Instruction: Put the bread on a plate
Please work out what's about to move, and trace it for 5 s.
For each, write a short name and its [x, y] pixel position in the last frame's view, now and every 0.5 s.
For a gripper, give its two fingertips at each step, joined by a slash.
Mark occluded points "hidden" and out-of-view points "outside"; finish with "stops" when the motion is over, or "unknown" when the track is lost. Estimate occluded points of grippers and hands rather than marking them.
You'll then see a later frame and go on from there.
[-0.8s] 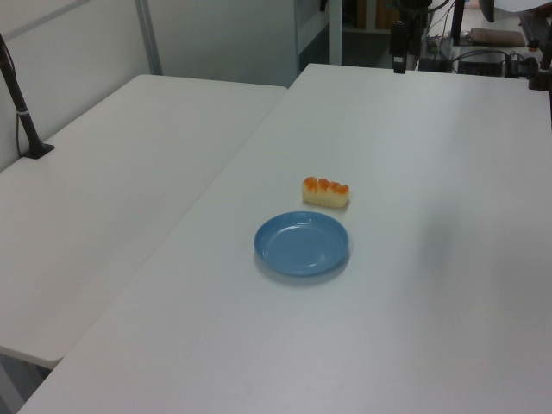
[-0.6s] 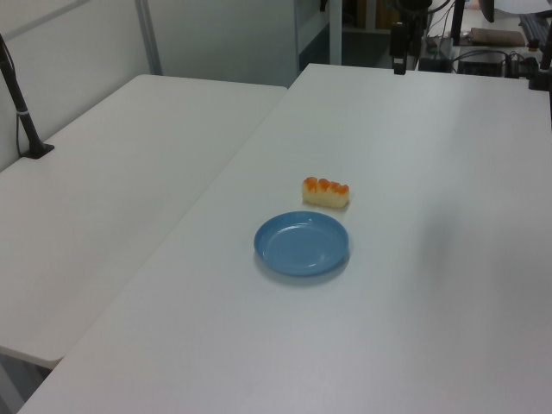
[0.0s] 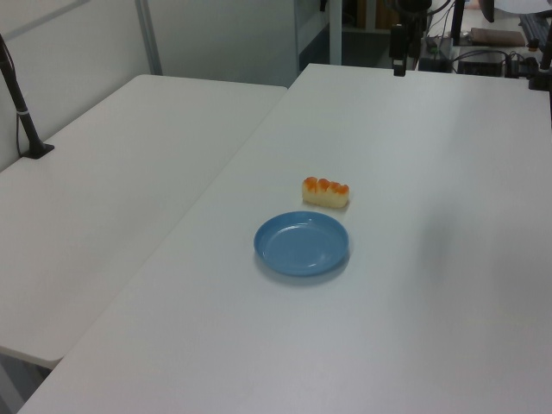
bread loaf with orange top: [325, 192] [325, 192] [325, 192] [325, 192] [325, 192] [326, 191] [320, 181] [312, 216] [308, 230] [306, 237] [306, 237]
gripper: [413, 57]/[399, 75] [403, 67]/[389, 85] [366, 116]/[352, 135] [335, 171]/[324, 191] [332, 177]/[320, 196] [329, 186]/[320, 200] [322, 175]/[315, 186] [313, 211]/[305, 226] [309, 230]/[298, 247] [312, 177]/[294, 199] [362, 101]/[349, 122]

